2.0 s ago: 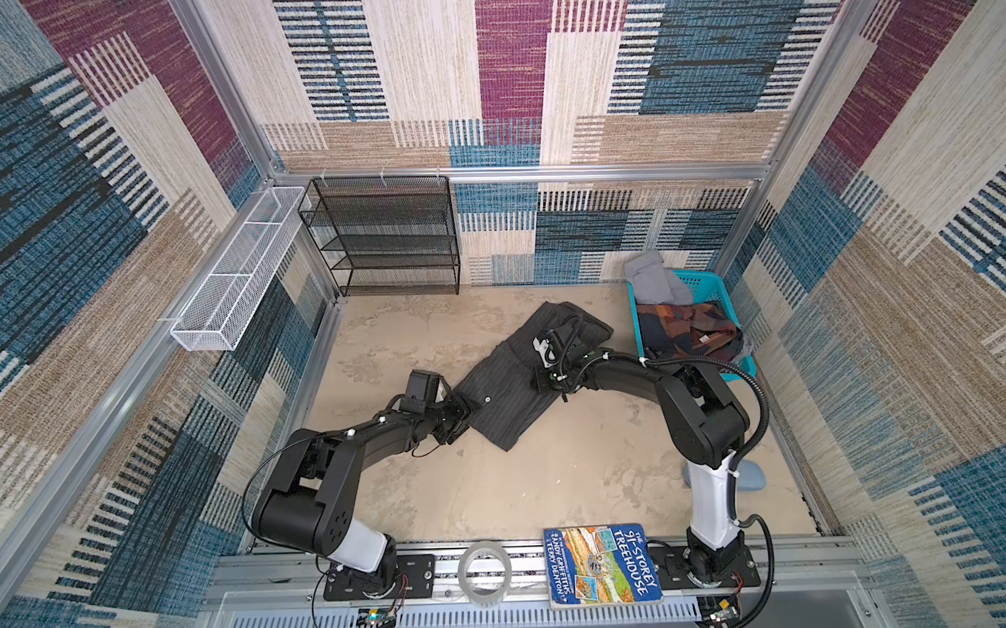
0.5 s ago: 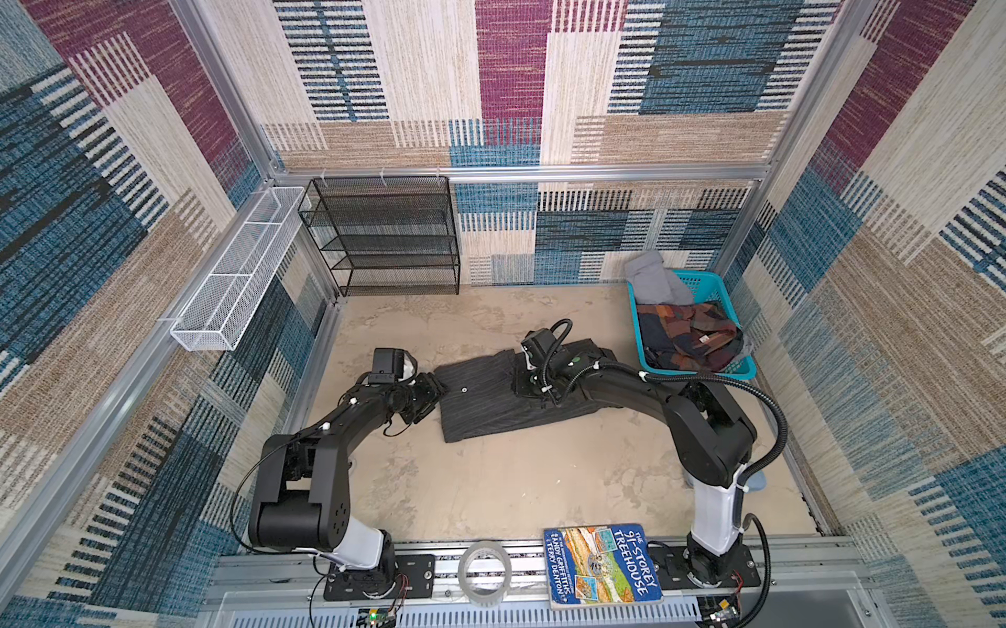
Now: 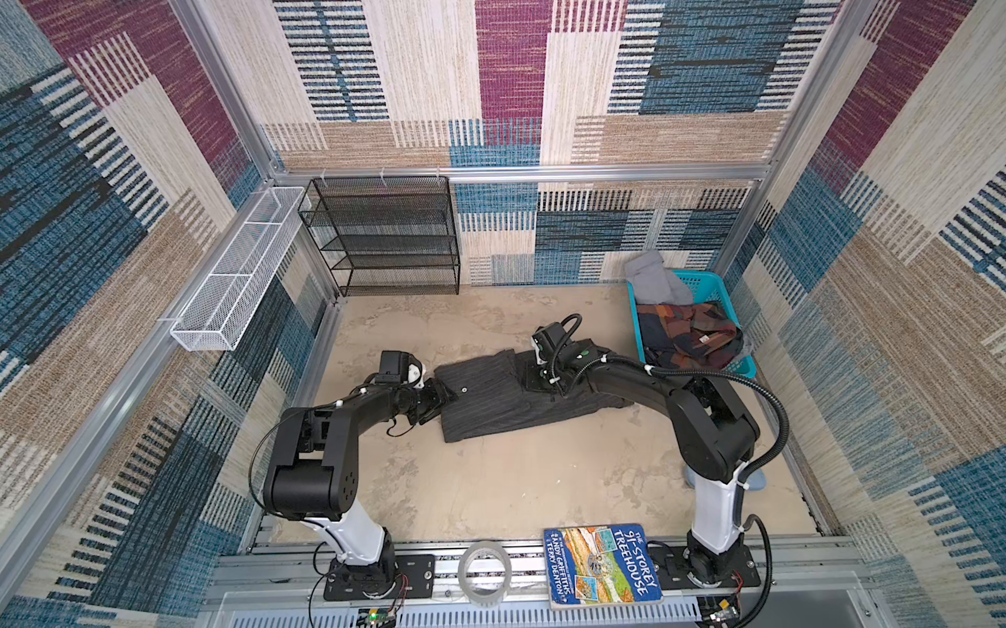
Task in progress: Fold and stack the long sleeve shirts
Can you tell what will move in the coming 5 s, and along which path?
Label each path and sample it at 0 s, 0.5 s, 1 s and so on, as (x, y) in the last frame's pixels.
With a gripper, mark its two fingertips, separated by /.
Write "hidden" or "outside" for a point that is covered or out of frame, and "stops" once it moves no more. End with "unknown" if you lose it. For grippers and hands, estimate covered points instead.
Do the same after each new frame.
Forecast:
dark pinstriped shirt: (523, 389) (522, 388) (503, 385) (476, 394) (459, 402) (475, 396) (485, 392) (487, 391) (476, 399) (467, 399) (462, 392)
robot's left gripper: (443, 409)/(458, 398) (447, 403)/(448, 403) (430, 388)/(432, 387) (408, 382)/(410, 382) (393, 377)/(395, 377) (427, 359)/(429, 359) (464, 351)/(468, 352) (454, 345)/(456, 346) (432, 362)/(434, 362) (408, 382)/(410, 383) (405, 355)/(407, 355)
robot's right gripper: (523, 381)/(529, 381) (527, 386)/(532, 387) (526, 365)/(536, 366) (511, 370)/(521, 370) (510, 382)/(519, 381) (516, 398)/(525, 398) (520, 391)/(529, 391) (522, 391)/(532, 391) (503, 403)/(510, 402) (496, 394)/(502, 394) (487, 392)/(493, 392)

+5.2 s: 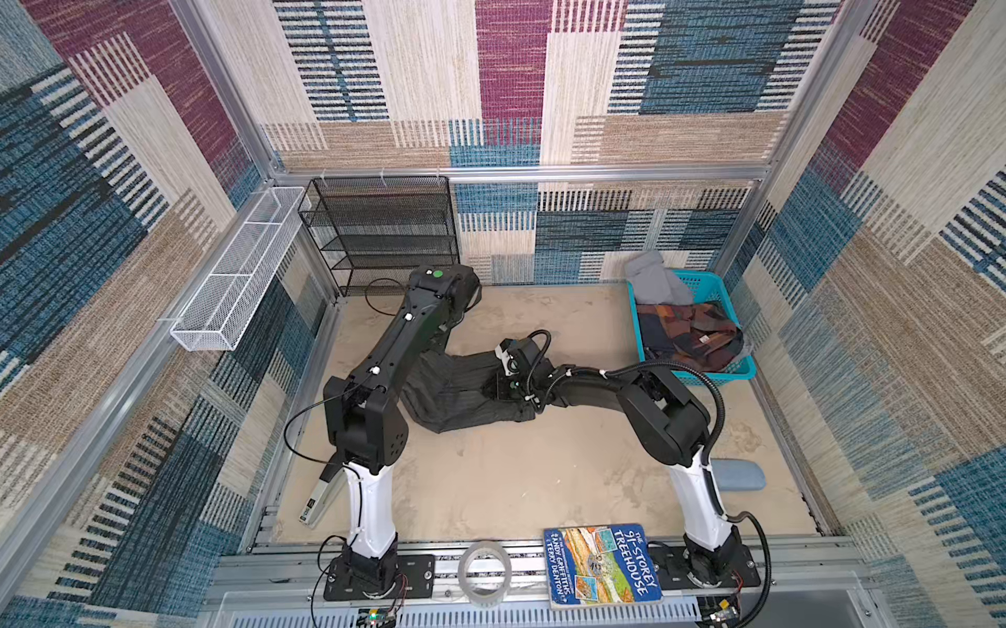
dark pinstriped shirt: (461, 389) (457, 388) (466, 384) (477, 381) (479, 385) (473, 387) (473, 389) (477, 393) stops
robot's left gripper: (407, 345)/(409, 345) (401, 339)/(402, 340) (438, 342)/(439, 344) (480, 351)/(492, 357) (469, 357)/(485, 360) (424, 400)/(439, 396) (432, 410)/(445, 404) (439, 408)/(450, 401) (469, 453)/(469, 453) (488, 441)/(488, 441) (492, 436)/(492, 436)
robot's right gripper: (483, 391)/(490, 392) (496, 370)/(507, 371) (537, 384)/(549, 386) (547, 390)/(559, 392) (535, 380)/(549, 383) (503, 402)/(518, 405) (501, 402)/(503, 403) (496, 400)/(496, 400) (495, 400)/(496, 401) (492, 403)/(493, 403) (493, 415)/(494, 415)

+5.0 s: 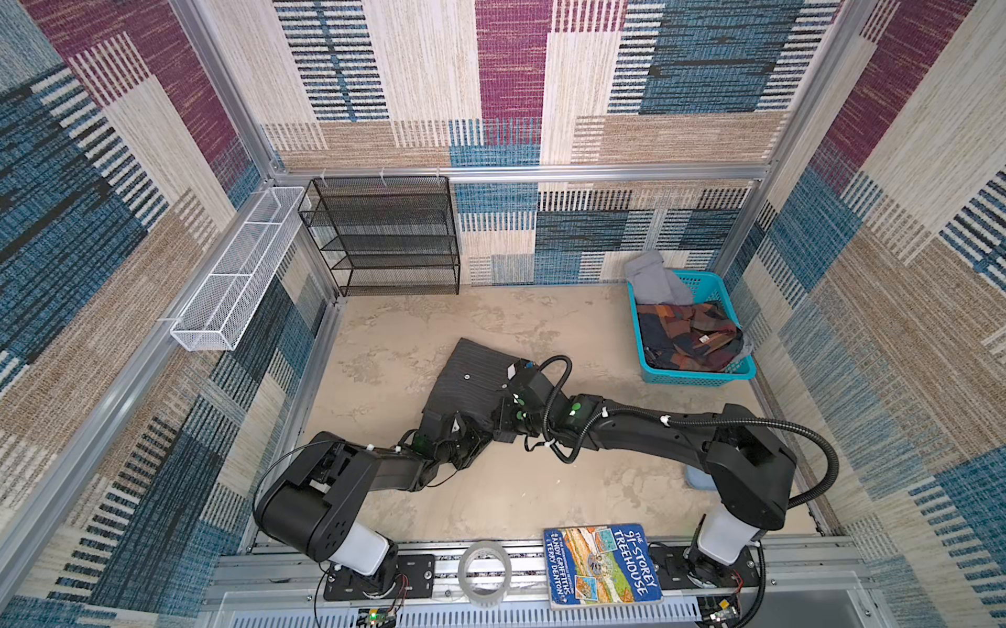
dark pinstriped shirt: (483, 391) (490, 391) (487, 391) (485, 390) (483, 385) (477, 388) (471, 392) (465, 396) stops
robot's left gripper: (492, 436)/(492, 436) (488, 432)/(488, 432) (460, 422)/(461, 422) (461, 397)/(461, 396) (458, 413)/(459, 413) (458, 386)/(458, 386) (430, 408)/(430, 408) (428, 419)/(428, 419) (424, 405)/(426, 403) (428, 435)/(428, 435) (400, 419)/(403, 417)
robot's right gripper: (493, 415)/(494, 415) (502, 432)/(517, 436) (506, 410)/(517, 412) (497, 428)/(505, 429) (530, 396)/(537, 396) (508, 378)/(516, 377) (489, 419)/(495, 419) (525, 381)/(530, 381) (491, 402)/(498, 401) (475, 424)/(481, 424) (483, 418)/(493, 418)

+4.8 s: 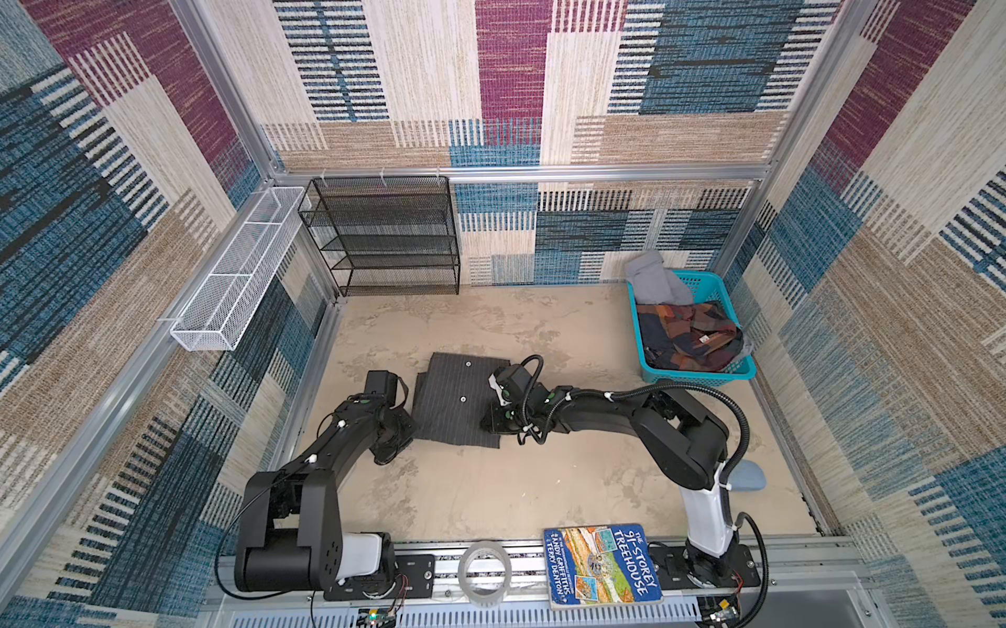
dark pinstriped shirt: (459, 399) (462, 397) (462, 397) (462, 397) (469, 393) (474, 391) (476, 391) (466, 386) (426, 383) (419, 362) (452, 368)
robot's left gripper: (407, 442)/(407, 442) (407, 400)/(420, 390) (408, 416)/(426, 405) (409, 412)/(432, 397) (419, 411)/(441, 393) (436, 404)/(456, 389) (449, 398)/(458, 391) (447, 388)/(449, 386) (413, 365)/(416, 364) (398, 360)/(400, 361) (467, 364)/(468, 366)
robot's right gripper: (482, 424)/(488, 424) (477, 400)/(497, 400) (498, 393)/(517, 395) (483, 389)/(488, 388) (492, 388)/(496, 388) (494, 388)/(498, 388) (493, 387)/(497, 387) (497, 380)/(508, 381) (527, 377)/(542, 376) (549, 385)/(565, 384) (569, 387)/(584, 387)

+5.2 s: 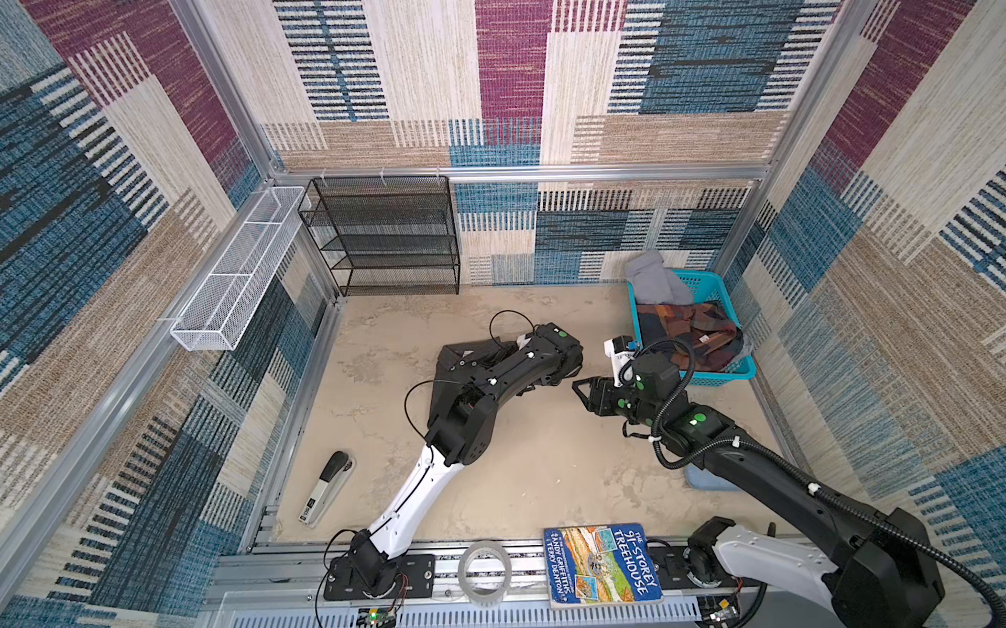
dark pinstriped shirt: (468, 382) (482, 385) (494, 390) (495, 390) (495, 388) stops
robot's left gripper: (481, 364)/(490, 377) (508, 351)/(538, 364) (458, 370)/(460, 370) (472, 397)/(472, 397) (467, 394)/(468, 394) (498, 393)/(508, 388) (501, 388)/(515, 378) (498, 387)/(510, 377) (495, 388)/(508, 379) (493, 389)/(507, 380) (463, 363)/(475, 355)
robot's right gripper: (573, 385)/(589, 385) (577, 375)/(594, 376) (541, 371)/(551, 371) (519, 389)/(525, 389) (529, 379)/(536, 379) (540, 389)/(548, 389) (566, 391)/(573, 392) (564, 391)/(572, 392) (514, 378)/(520, 378) (526, 402)/(532, 403) (521, 365)/(529, 365)

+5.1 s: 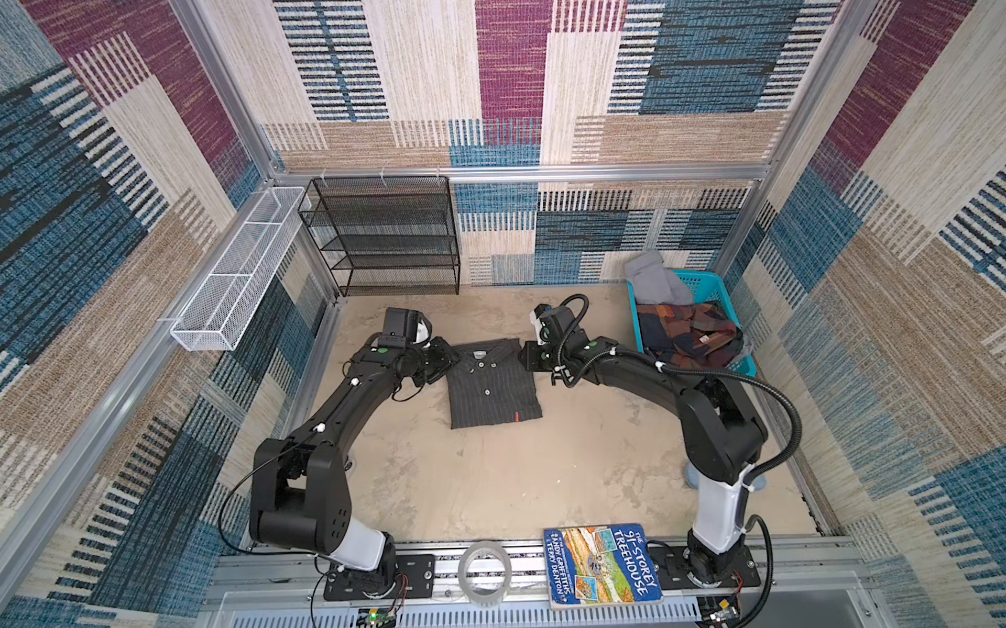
dark pinstriped shirt: (492, 382) (492, 382) (493, 381) (494, 380) (495, 381) (495, 382) (488, 381) (472, 378) (440, 372) (421, 367) (417, 365)
robot's left gripper: (453, 366)/(463, 358) (458, 383)/(466, 376) (460, 389)/(467, 383) (439, 379)/(460, 364) (472, 388)/(494, 379) (489, 392)/(512, 386) (484, 394)/(507, 388) (460, 389)/(483, 381) (430, 386)/(453, 378) (418, 369)/(444, 362) (438, 402)/(462, 390)
robot's right gripper: (518, 357)/(525, 357) (503, 348)/(508, 348) (506, 350)/(510, 350) (515, 339)/(524, 340) (540, 361)/(550, 362) (556, 366)/(566, 367) (558, 367)/(569, 368) (558, 366)/(569, 367) stops

